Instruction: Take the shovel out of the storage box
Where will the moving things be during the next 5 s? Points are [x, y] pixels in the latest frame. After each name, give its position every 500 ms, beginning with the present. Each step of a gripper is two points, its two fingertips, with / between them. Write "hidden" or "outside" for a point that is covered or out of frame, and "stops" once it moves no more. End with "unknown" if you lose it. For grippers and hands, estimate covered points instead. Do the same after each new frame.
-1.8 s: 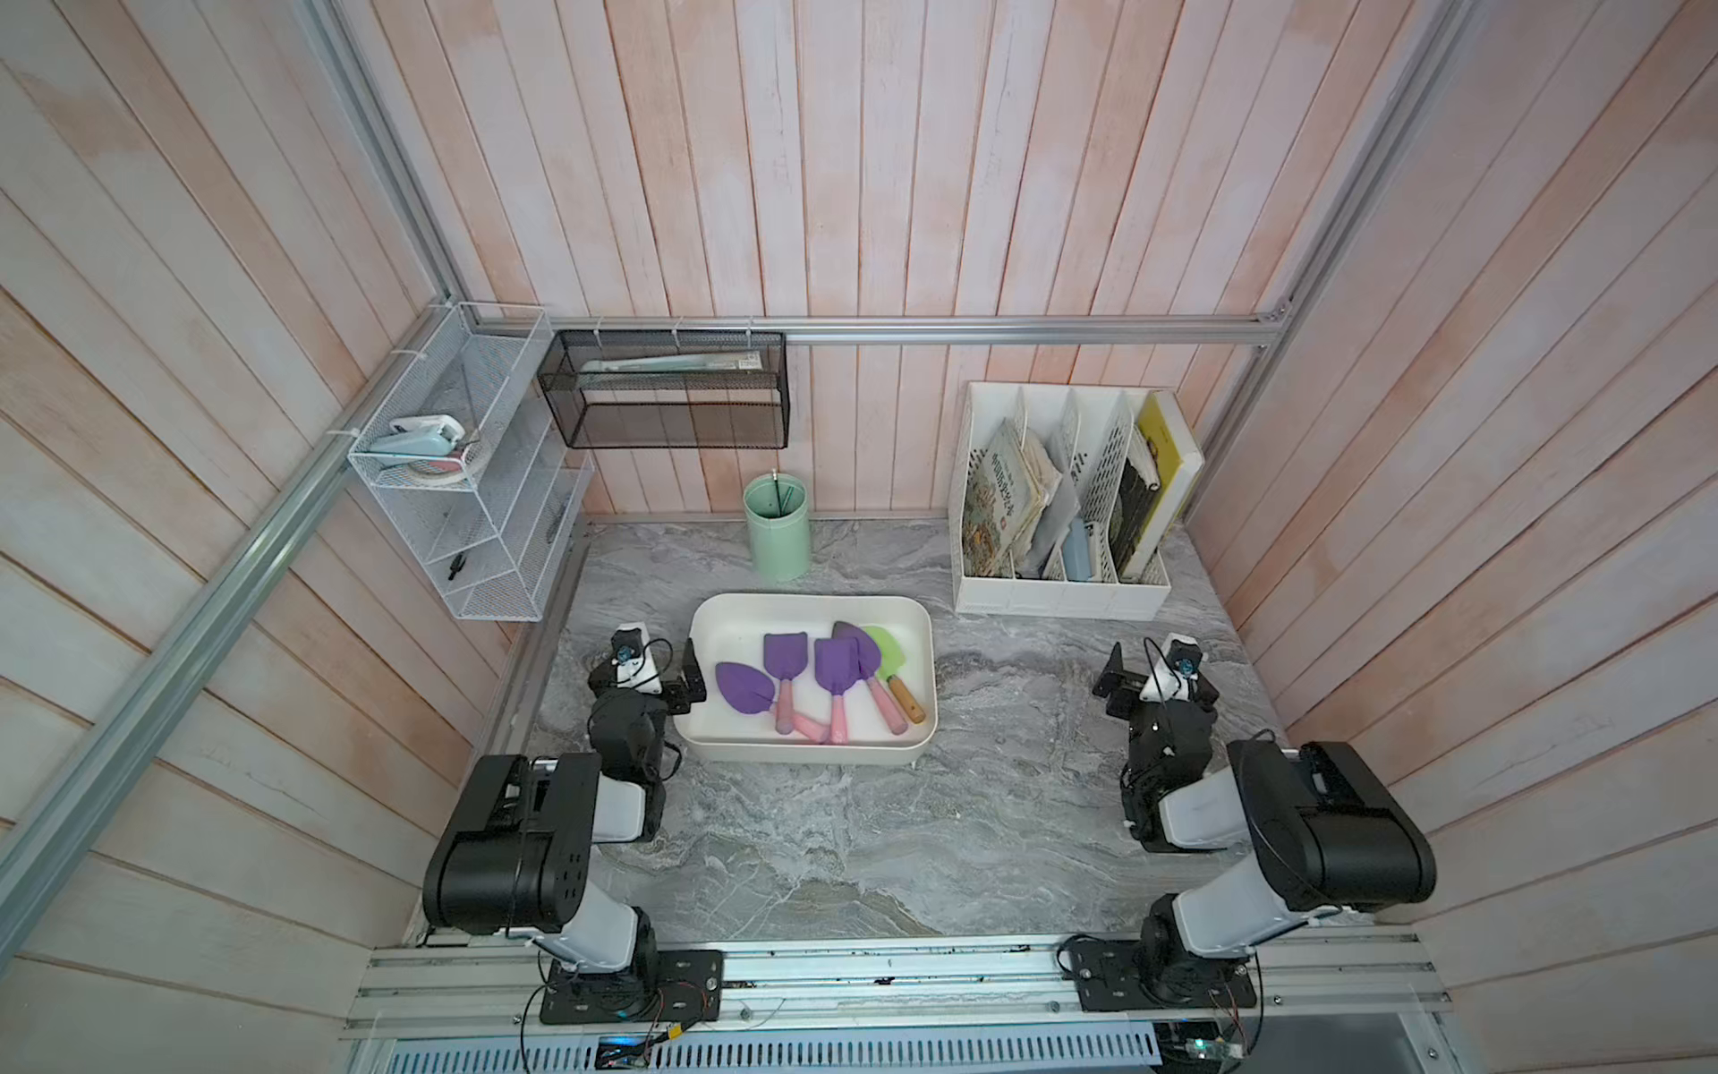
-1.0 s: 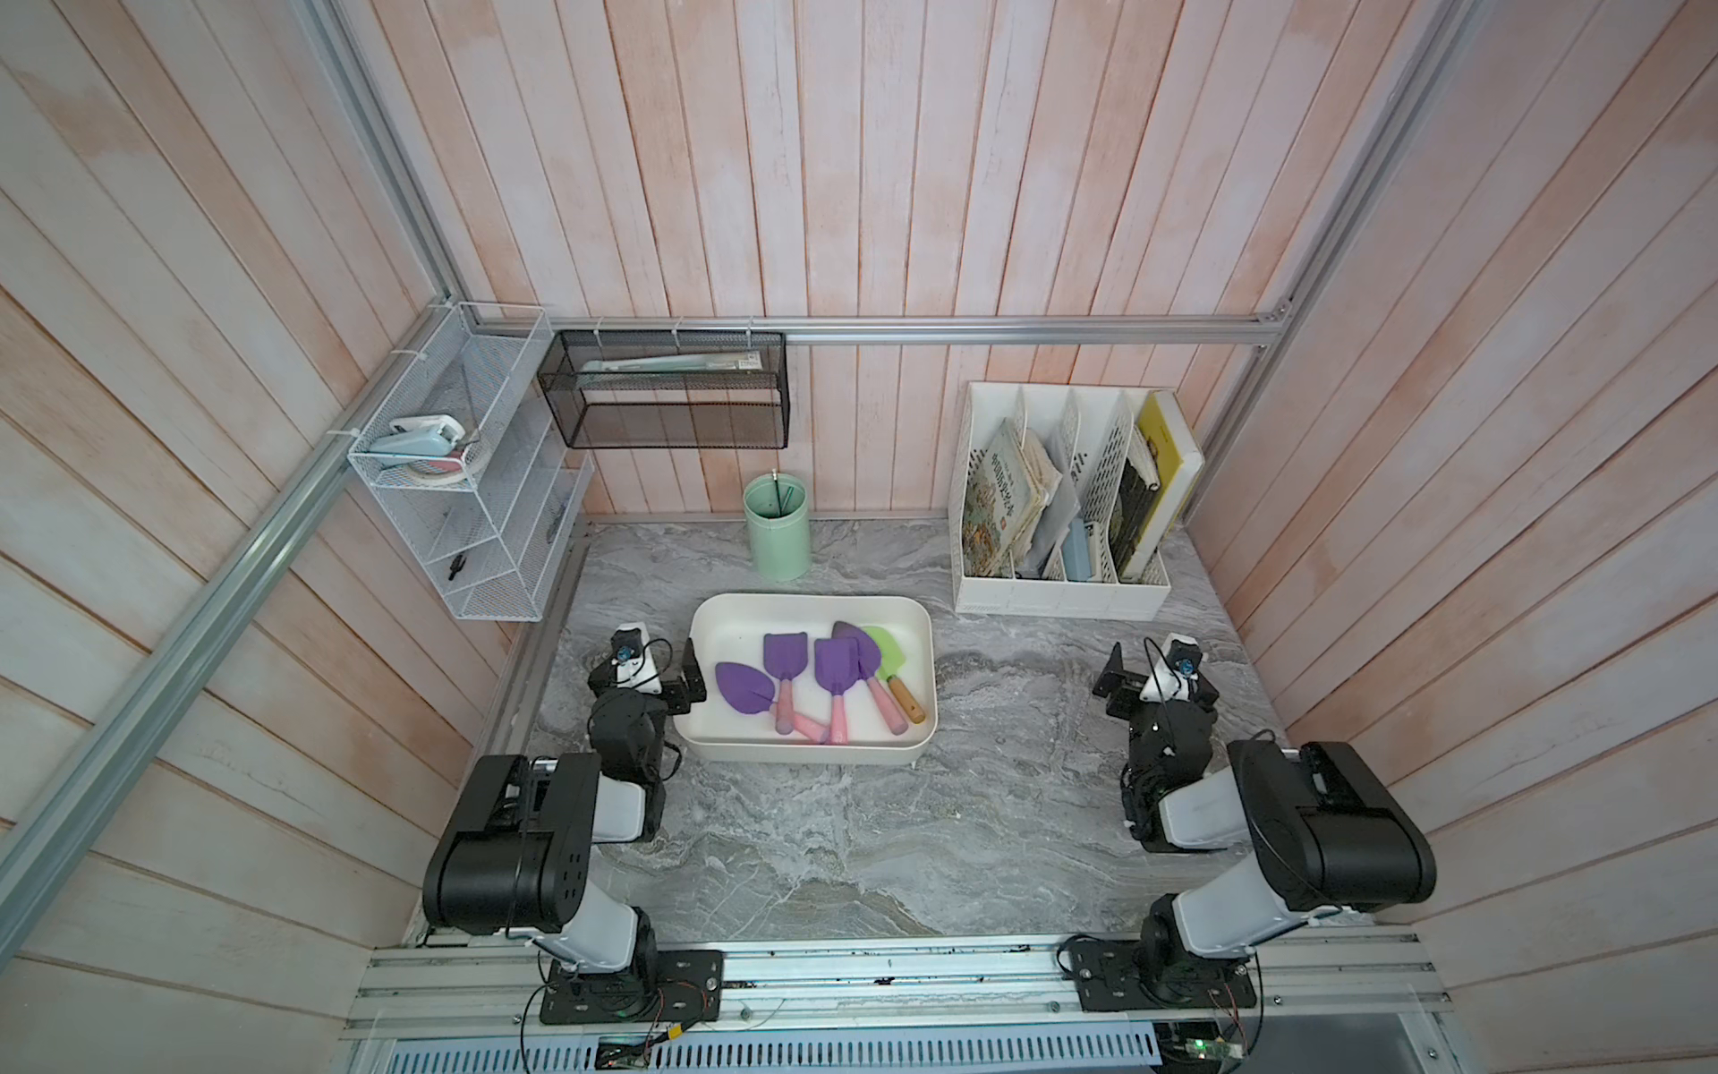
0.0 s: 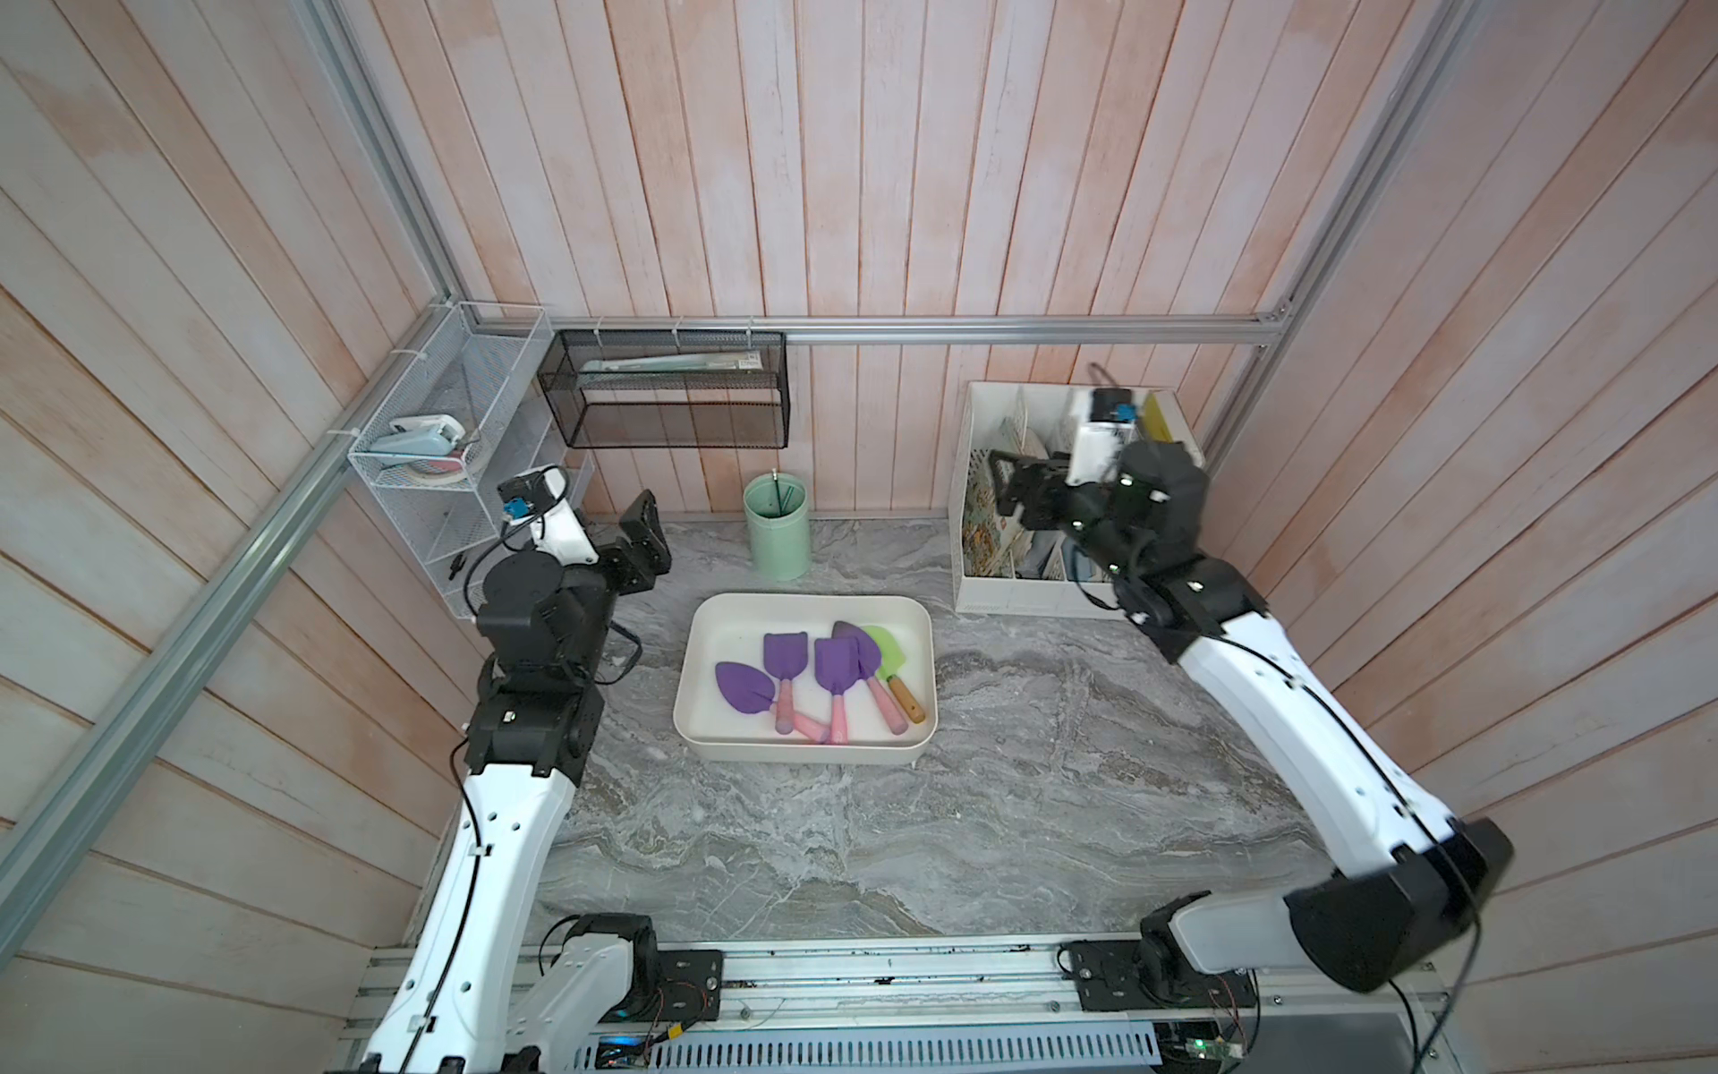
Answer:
square purple shovel with pink handle: [784, 677] [784, 677] [784, 677] [784, 677] [780, 675] [887, 606] [969, 661] [976, 697] stops
robot's left gripper: [584, 513]/[650, 498] [627, 629]/[681, 601] [635, 646]/[688, 618] [635, 649]/[688, 621] [638, 652]/[691, 624] [639, 651]/[692, 623] [656, 652]/[706, 624] [661, 654]/[710, 626] [663, 655]/[711, 627] [654, 658]/[704, 629] [640, 664]/[691, 634]
robot's right gripper: [992, 457]/[1050, 459] [822, 621]/[864, 605] [772, 693]/[817, 671] [761, 708]/[802, 689] [777, 706]/[791, 700] [840, 645]/[853, 641] [969, 714]/[984, 716] [966, 720]/[981, 723] [957, 706]/[991, 713] [871, 621]/[911, 615] [836, 702]/[871, 688]

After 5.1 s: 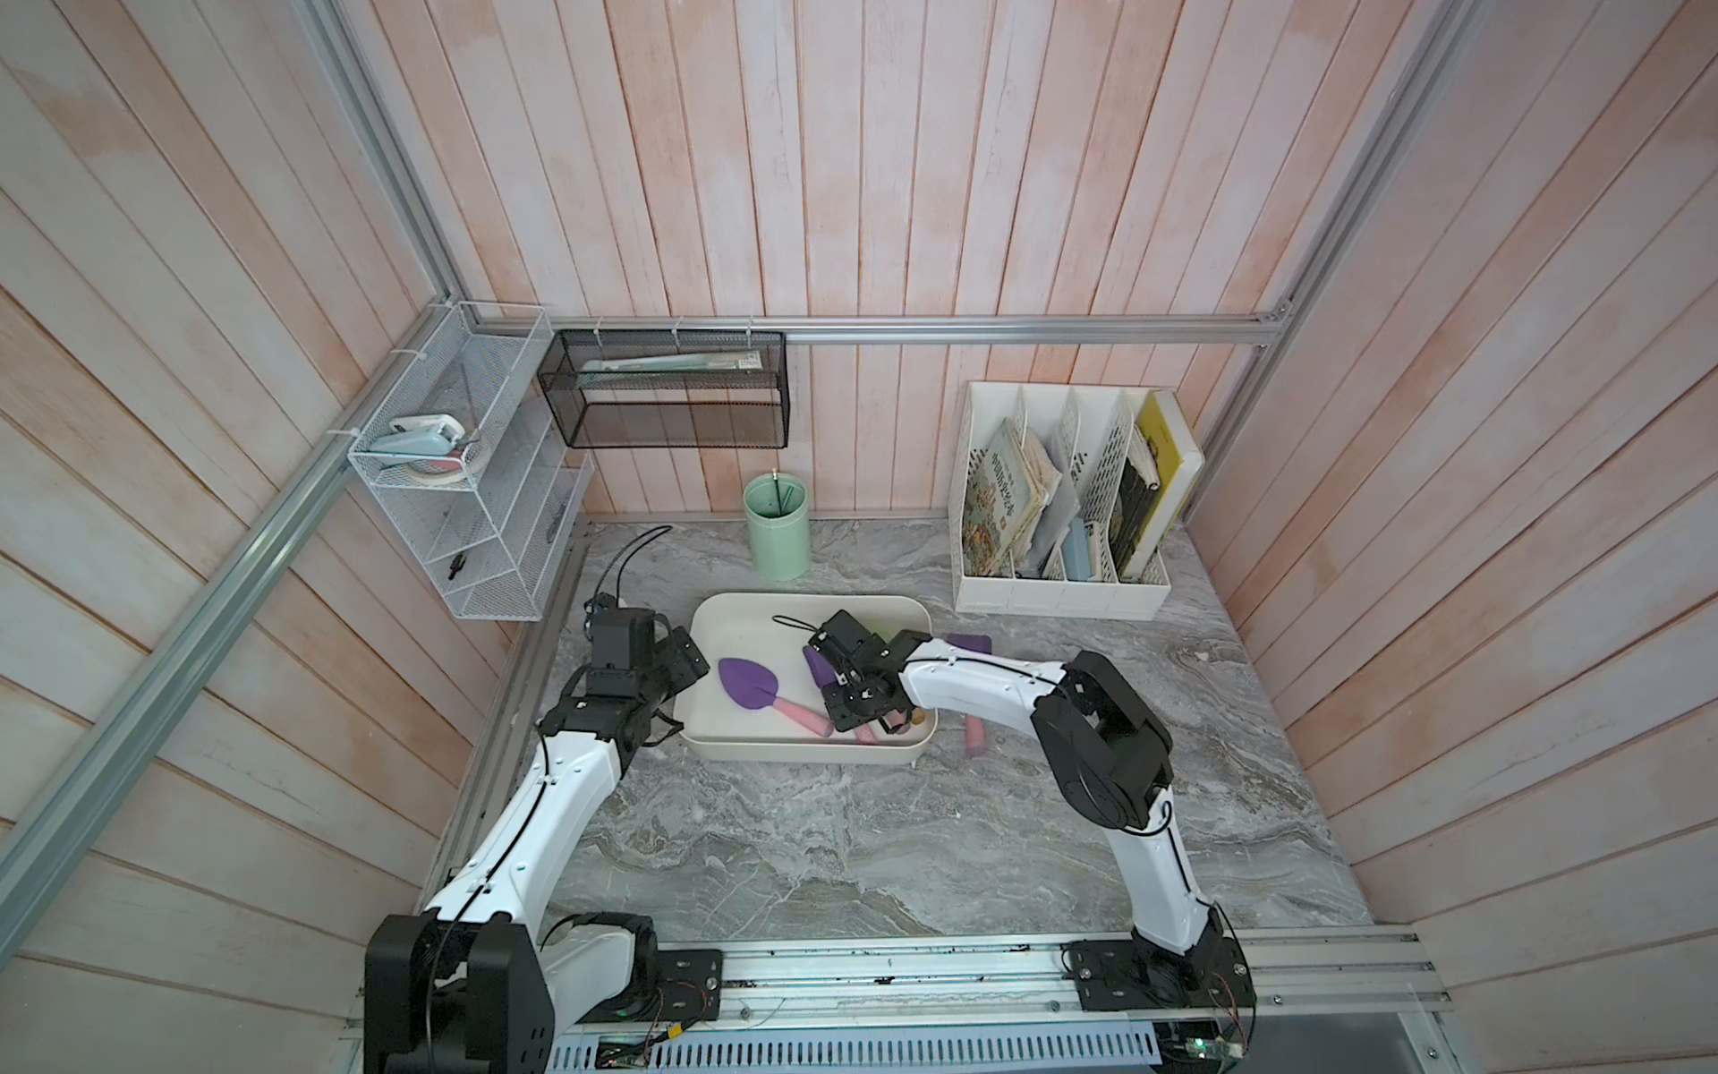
square purple shovel with pink handle: [838, 685] [843, 685] [870, 612] [1056, 673] [1039, 700] stops
pointed purple shovel with pink handle: [867, 671] [867, 671] [867, 671] [867, 671] [867, 671] [867, 671] [867, 671] [867, 671] [867, 670] [874, 652] [1055, 582]
robot's right gripper: [833, 705]/[868, 691] [845, 711]/[852, 708] [871, 636]/[882, 633] [1055, 696]/[1066, 699] [1034, 716]/[1044, 719] [1005, 667]/[1034, 671] [862, 637]/[887, 630] [857, 678]/[879, 667] [862, 695]/[880, 685] [863, 669]/[873, 665] [1057, 599]/[1069, 602]

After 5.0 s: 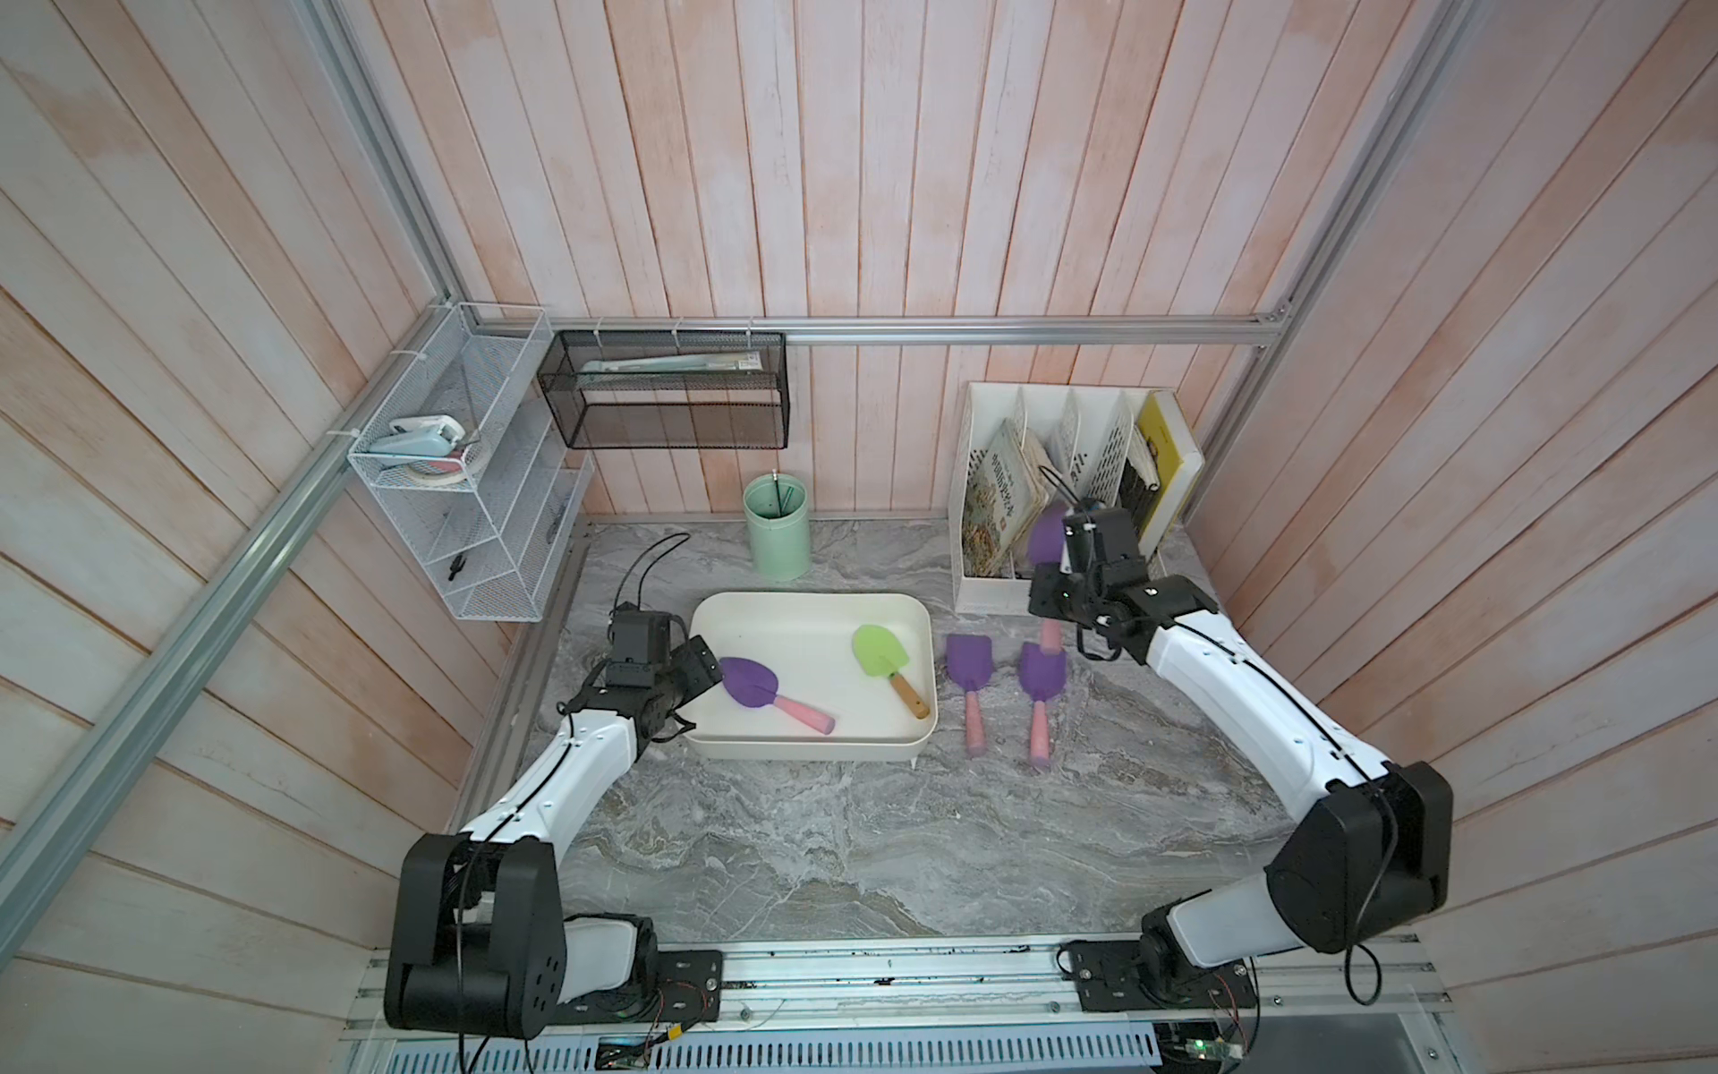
white storage box: [808, 671] [814, 670] [831, 667] [843, 664] stops
pointed purple shovel with pink handle: [1050, 572] [1120, 697] [1111, 716] [1109, 720] [1109, 720] [1109, 720] hidden [1109, 720] stops
green shovel with wooden handle: [889, 669] [891, 667] [905, 659] [920, 656] [923, 655] [922, 656] [896, 664] [992, 574] [1151, 656] [1167, 719] [1164, 729]
pointed purple shovel with pink handle: [770, 695] [774, 694] [793, 689] [806, 685] stops
robot's left gripper: [666, 686]/[712, 656] [679, 685]/[723, 657] [693, 680]/[738, 654] [714, 671]/[758, 647] [673, 679]/[717, 649] [672, 683]/[716, 652] [671, 683]/[715, 653] [671, 685]/[715, 655] [678, 691]/[721, 662] stops
robot's right gripper: [1041, 586]/[1053, 588] [1109, 718]/[1120, 723] [1094, 728]/[1119, 740] [1045, 608]/[1075, 616] [903, 630]/[930, 623] [910, 669]/[935, 660] [895, 679]/[905, 675] [943, 598]/[957, 597] [1164, 686]/[1178, 695] [1152, 731]/[1163, 741] [1144, 743]/[1156, 753]

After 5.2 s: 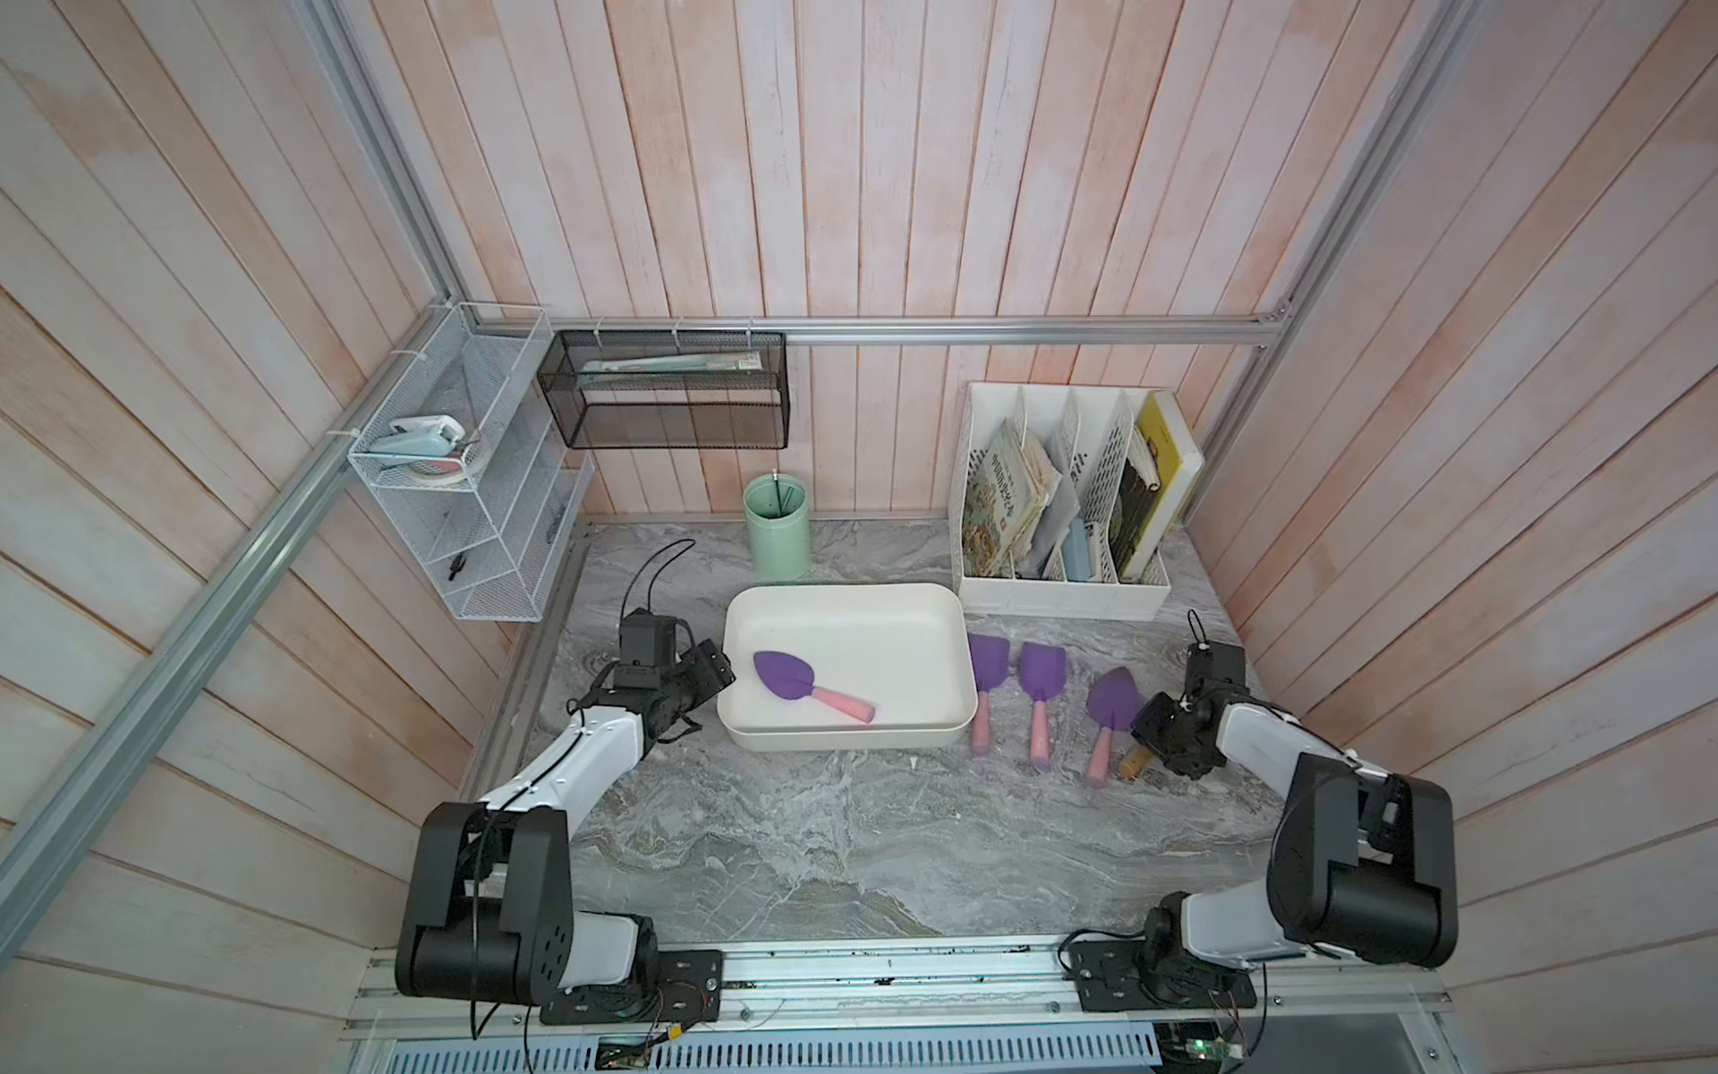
white storage box: [846, 663] [846, 663] [846, 663] [845, 663] [831, 662] [794, 650] stops
pointed purple shovel with pink handle: [808, 685] [808, 685] [808, 685] [808, 685] [794, 683] [759, 677] [752, 679] [753, 680] [749, 682] [749, 669] [822, 582]
robot's left gripper: [685, 690]/[728, 661] [682, 691]/[724, 663] [695, 689]/[738, 667] [712, 696]/[734, 686] [714, 690]/[720, 687] [674, 700]/[684, 695] [646, 709]/[672, 694] stops
robot's right gripper: [1141, 736]/[1161, 753] [1132, 616]/[1161, 632] [976, 585]/[1004, 591] [861, 610]/[888, 608] [802, 684]/[824, 672] [784, 687]/[805, 674] [775, 695]/[795, 681] [768, 711]/[787, 695] [764, 714]/[773, 704] [762, 706]/[772, 696] [827, 591]/[840, 584]

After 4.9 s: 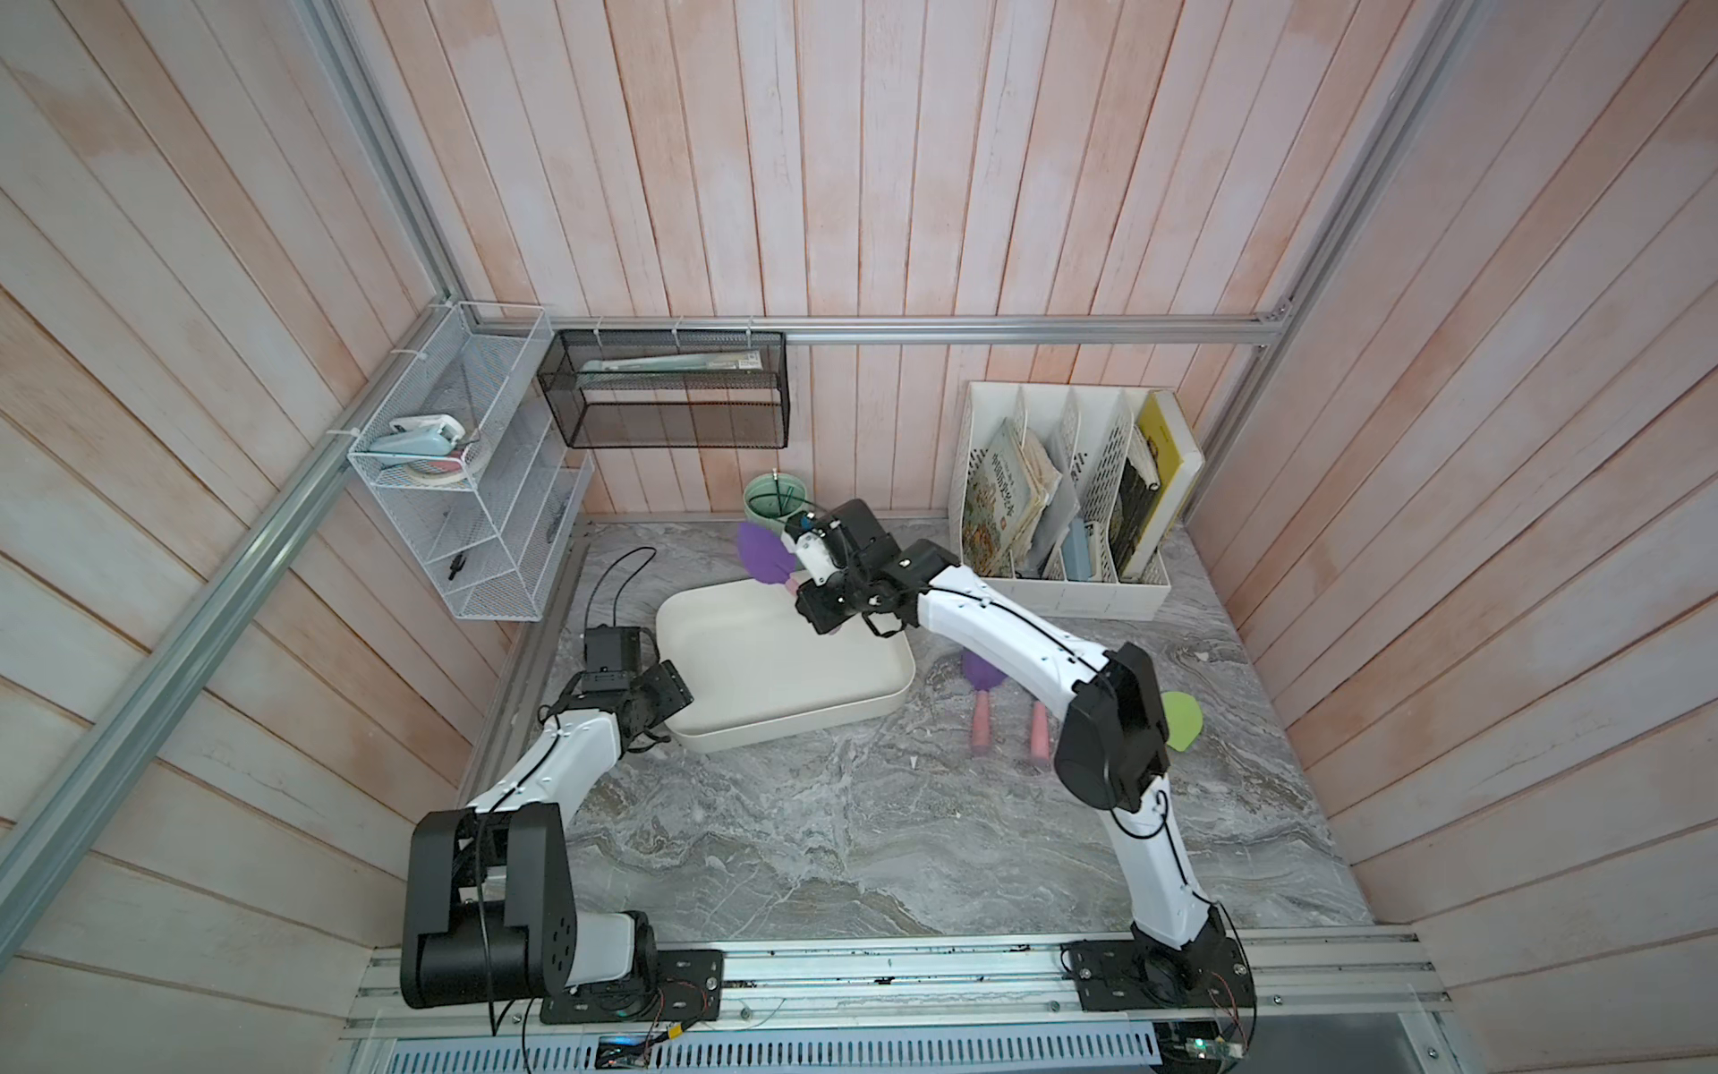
pointed purple shovel with pink handle: [787, 575] [964, 612] [934, 669] [907, 679] stops
robot's left gripper: [640, 711]/[679, 686] [643, 713]/[683, 687] [646, 709]/[685, 683] [630, 707]/[675, 678] [624, 702]/[671, 671] [613, 695]/[662, 662] [591, 668]/[644, 633] [575, 636]/[640, 603] [595, 669]/[662, 649] [612, 669]/[679, 657] [620, 652]/[687, 643]
robot's right gripper: [797, 610]/[809, 602] [960, 646]/[975, 644] [930, 695]/[944, 694] [898, 707]/[913, 705] [918, 718]/[932, 718] [908, 711]/[930, 712] [931, 674]/[968, 675] [1059, 562]/[1128, 580] [1098, 636]/[1171, 646] [1113, 660]/[1184, 676] [1106, 657]/[1173, 669]

